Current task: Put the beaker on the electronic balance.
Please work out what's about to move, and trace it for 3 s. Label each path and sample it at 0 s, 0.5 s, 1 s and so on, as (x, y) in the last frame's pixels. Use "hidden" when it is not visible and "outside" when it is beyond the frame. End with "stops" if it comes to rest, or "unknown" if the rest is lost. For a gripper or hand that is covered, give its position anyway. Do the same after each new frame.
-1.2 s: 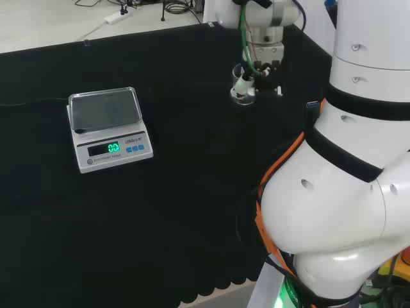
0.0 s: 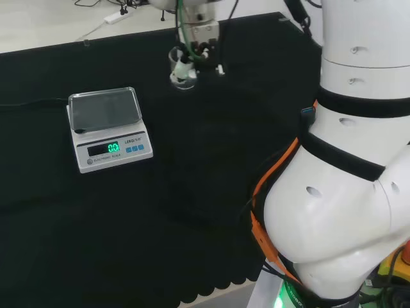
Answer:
clear glass beaker: (183, 68) (154, 71) (136, 73) (119, 69) (115, 88) (110, 97) (109, 100)
robot's hand: (181, 68) (157, 70) (137, 72) (120, 69) (111, 92) (111, 98) (111, 98)

